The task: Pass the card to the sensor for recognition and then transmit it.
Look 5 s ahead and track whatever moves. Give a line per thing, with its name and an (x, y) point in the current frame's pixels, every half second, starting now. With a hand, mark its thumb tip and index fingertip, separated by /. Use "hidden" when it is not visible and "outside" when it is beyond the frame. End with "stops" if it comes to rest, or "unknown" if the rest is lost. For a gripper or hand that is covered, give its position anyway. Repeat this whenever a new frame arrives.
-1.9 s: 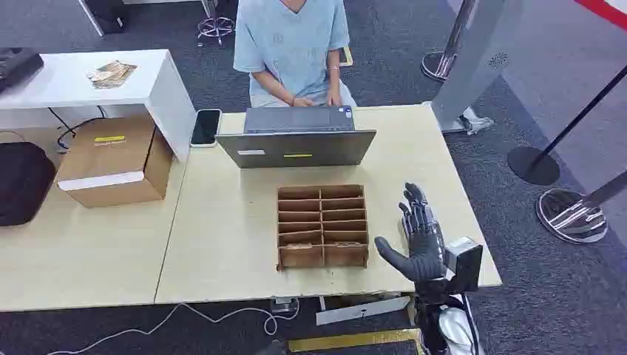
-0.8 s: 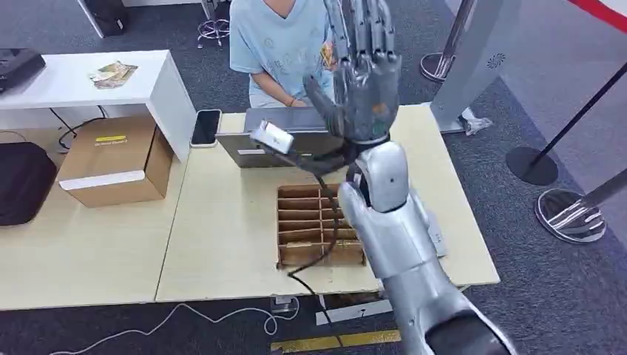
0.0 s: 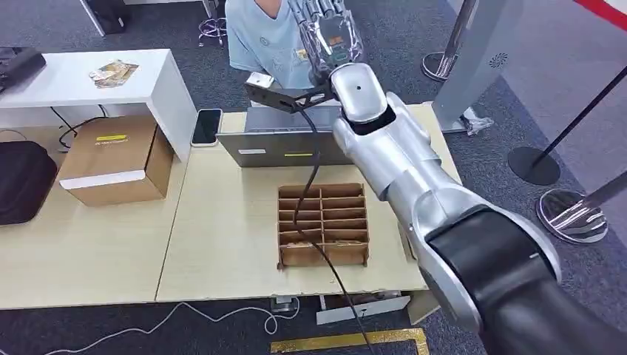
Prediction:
yellow printed card: (310, 54) (315, 68) (322, 51) (321, 31) (353, 53) (411, 127) (429, 155) (439, 170) (461, 200) (464, 223) (452, 219)
five-fingered robot hand: (310, 61)/(291, 0) (313, 77)/(296, 12) (326, 60)/(321, 40) (320, 37)/(321, 17) (362, 51)/(367, 38) (418, 127)/(427, 115) (434, 155)/(446, 146) (444, 170)/(456, 162) (466, 200)/(478, 193) (469, 223)/(481, 215) (457, 217)/(469, 210)
human hand on the right: (315, 57)/(322, 52) (319, 67)/(326, 62) (323, 47)/(330, 43) (327, 9)/(330, 2) (326, 107)/(326, 114) (341, 112)/(340, 119) stops

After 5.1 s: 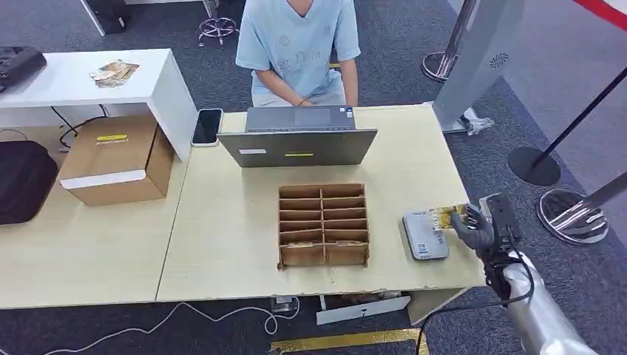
yellow printed card: (449, 217) (439, 214) (433, 213) (428, 212) (424, 198) (425, 135) (427, 72) (303, 23) (317, 37) (332, 51) (339, 59)
five-fingered robot hand: (454, 215)/(466, 208) (442, 211)/(455, 204) (437, 210)/(449, 203) (431, 209)/(443, 201) (428, 196)/(438, 187) (429, 134)/(438, 124) (431, 73)/(439, 60) (310, 29)/(301, 12) (323, 45)/(315, 26) (337, 61)/(329, 39) (348, 71)/(338, 32)
human hand on the right: (345, 113)/(343, 120) (345, 113)/(343, 120) (345, 113)/(343, 120) (345, 113)/(343, 120) (345, 113)/(343, 120) (344, 113)/(342, 120) (344, 113)/(342, 120) (306, 99)/(298, 105) (315, 82)/(312, 89) (325, 64)/(326, 74) (330, 57)/(333, 67)

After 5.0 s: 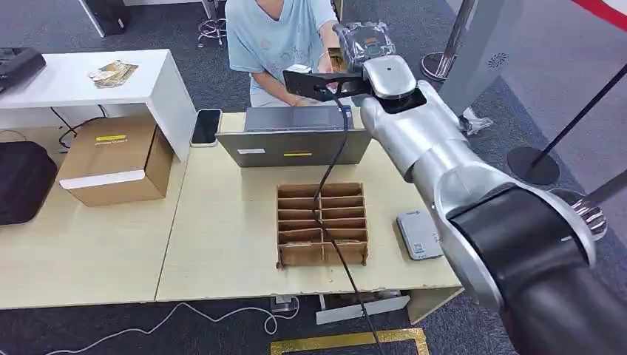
yellow printed card: (339, 59) (231, 31) (163, 41) (154, 50) (150, 55) stops
five-fingered robot hand: (348, 71)/(338, 32) (342, 51)/(332, 0) (342, 24)/(383, 0) (370, 120)/(424, 53) (374, 249)/(415, 182) (340, 272)/(344, 217) (330, 256)/(323, 205) (330, 256)/(322, 204) (339, 261)/(333, 206) (348, 261)/(343, 205) (361, 259)/(359, 204)
human hand on the right: (330, 57)/(333, 67) (246, 27)/(242, 38) (174, 34)/(168, 28) (168, 42)/(157, 31) (263, 59)/(254, 51) (309, 102)/(304, 108) stops

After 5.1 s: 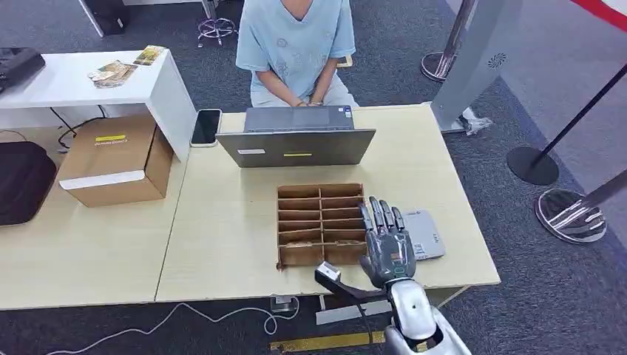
yellow printed card: (346, 247) (346, 247) (346, 247) (346, 247) (346, 247) (346, 247) (346, 247) (346, 249) (345, 248) (342, 245) (336, 239)
five-fingered robot hand: (363, 259)/(362, 204) (366, 256)/(367, 206) (366, 254)/(365, 205) (368, 256)/(368, 215) (368, 258)/(368, 223) (363, 258)/(361, 219) (359, 255)/(358, 229) (358, 253)/(356, 236) (357, 252)/(354, 236) (353, 248)/(348, 233) (350, 242)/(344, 226)

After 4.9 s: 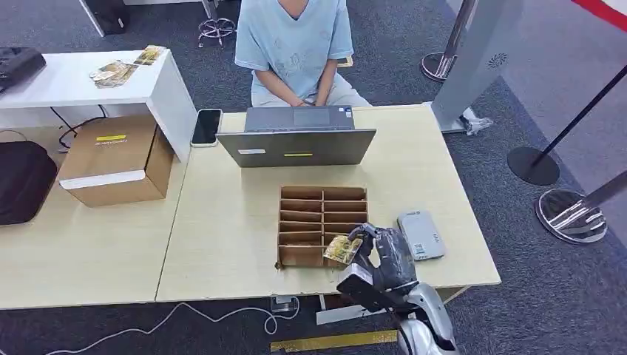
yellow printed card: (343, 249) (309, 197) (276, 146) (242, 94) hidden hidden hidden hidden hidden hidden hidden
five-fingered robot hand: (357, 252)/(351, 236) (326, 200)/(318, 183) (296, 147)/(286, 130) (265, 95)/(254, 77) (285, 84)/(276, 65) (305, 73)/(299, 53) (322, 65)/(318, 43) (326, 66)/(323, 45) (328, 70)/(327, 45) (330, 73)/(330, 46) (329, 79)/(334, 45)
human hand on the right: (315, 105)/(310, 112) (315, 105)/(310, 112) (315, 105)/(310, 112) (315, 105)/(310, 112) (315, 105)/(310, 111) (315, 104)/(310, 111) (314, 103)/(308, 110) (309, 99)/(300, 105) (311, 89)/(302, 95) (315, 77)/(307, 84) (319, 68)/(312, 76)

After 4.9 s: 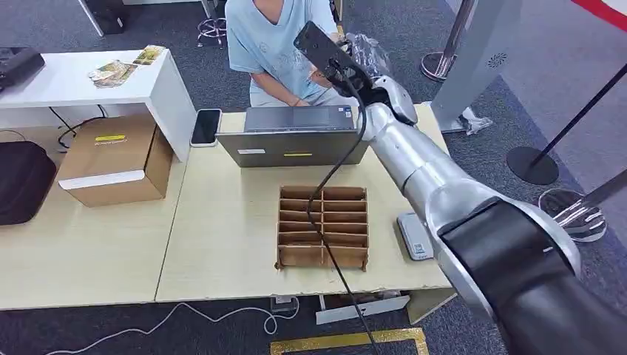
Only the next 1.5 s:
five-fingered robot hand: (331, 77)/(333, 46) (321, 89)/(338, 38) (322, 93)/(352, 32) (329, 91)/(373, 27)

